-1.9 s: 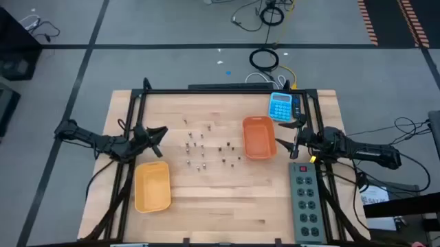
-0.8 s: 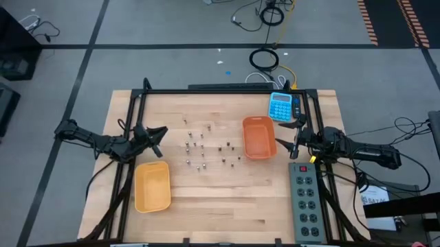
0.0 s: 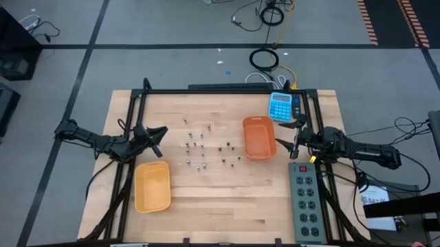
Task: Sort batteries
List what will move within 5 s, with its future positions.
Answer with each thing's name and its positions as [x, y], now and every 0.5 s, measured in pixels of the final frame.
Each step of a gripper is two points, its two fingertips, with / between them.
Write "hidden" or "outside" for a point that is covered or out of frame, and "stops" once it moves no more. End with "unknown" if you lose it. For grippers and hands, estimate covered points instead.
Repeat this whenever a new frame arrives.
robot's left gripper: [167, 128]/[168, 129] [167, 128]/[168, 129] [167, 128]/[168, 129] [167, 127]/[168, 129] [165, 125]/[167, 127] [161, 119]/[162, 121] [159, 115]/[160, 117] [170, 118]/[171, 119] [178, 114]/[182, 120] [185, 116]/[189, 122] [182, 116]/[186, 122]
robot's right gripper: [275, 138]/[279, 125] [275, 138]/[279, 125] [276, 138]/[279, 124] [277, 135]/[279, 125] [280, 123]/[284, 116] [280, 122]/[284, 116] [280, 124]/[283, 118] [277, 121]/[281, 115] [261, 123]/[264, 118] [250, 130]/[252, 125] [245, 130]/[248, 123]

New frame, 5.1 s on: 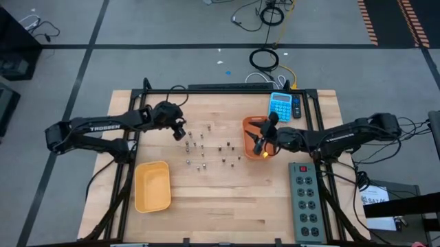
robot's left gripper: [182, 116]/[186, 122] [181, 116]/[184, 122] [182, 115]/[185, 123] [184, 115]/[188, 123] [186, 118]/[190, 126] [186, 122]/[187, 123] [183, 111]/[184, 112] [166, 167]/[167, 168] [161, 178]/[162, 180] [165, 168]/[166, 170] [166, 159]/[168, 165]
robot's right gripper: [245, 130]/[249, 123] [243, 126]/[247, 120] [243, 129]/[246, 123] [243, 130]/[246, 123] [243, 131]/[246, 124] [243, 131]/[246, 125] [243, 131]/[247, 125] [243, 132]/[246, 126] [243, 142]/[246, 135] [243, 149]/[245, 142] [243, 150]/[245, 143]

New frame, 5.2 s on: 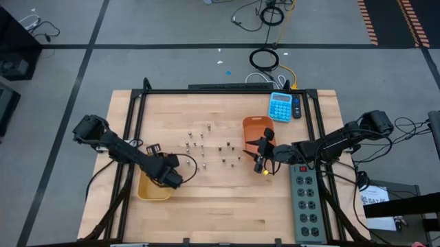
robot's left gripper: [160, 159]/[163, 166] [170, 162]/[174, 172] [176, 166]/[179, 175] [186, 162]/[188, 171] [187, 157]/[189, 165] [188, 157]/[191, 165] [191, 161]/[192, 163] [188, 161]/[188, 164] [162, 185]/[163, 188] [164, 183]/[165, 186] [165, 181]/[166, 184]

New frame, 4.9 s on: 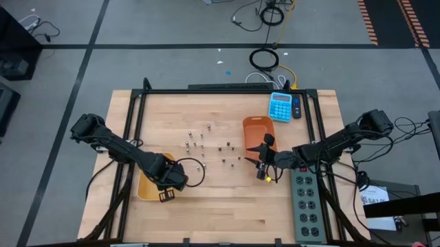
robot's left gripper: [165, 181]/[166, 184] [166, 178]/[168, 182] [161, 165]/[163, 172] [172, 153]/[173, 159] [185, 135]/[186, 141] [190, 120]/[192, 128] [188, 114]/[190, 121] [200, 108]/[202, 117] [208, 121]/[210, 130] stops

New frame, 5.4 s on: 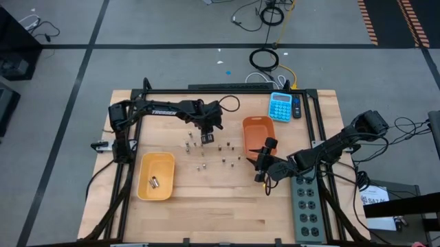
robot's left gripper: [210, 128]/[210, 130] [209, 117]/[210, 120] [167, 161]/[168, 163] [157, 163]/[160, 170] [179, 129]/[183, 137] [188, 116]/[190, 124] [189, 120]/[190, 127] [195, 125]/[195, 132] [192, 130]/[192, 137] [192, 132]/[192, 139] [191, 132]/[191, 134]
robot's right gripper: [247, 158]/[249, 151] [246, 158]/[248, 151] [245, 158]/[248, 151] [244, 159]/[246, 152] [245, 156]/[247, 149] [243, 138]/[246, 131] stops

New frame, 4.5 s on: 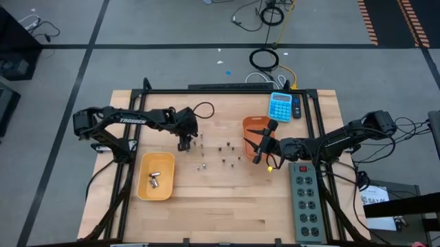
silver battery: hidden hidden hidden hidden hidden [159, 174] [159, 173] [161, 171] [164, 167] [166, 162] [166, 162]
robot's left gripper: [192, 132]/[192, 139] [191, 132]/[191, 134] [193, 128]/[193, 130] [166, 146]/[166, 148] [153, 156]/[155, 159] [166, 152]/[168, 157] [182, 133]/[185, 140] [188, 138]/[189, 146] [188, 138]/[189, 145] [188, 141]/[189, 147] [189, 143]/[189, 145]

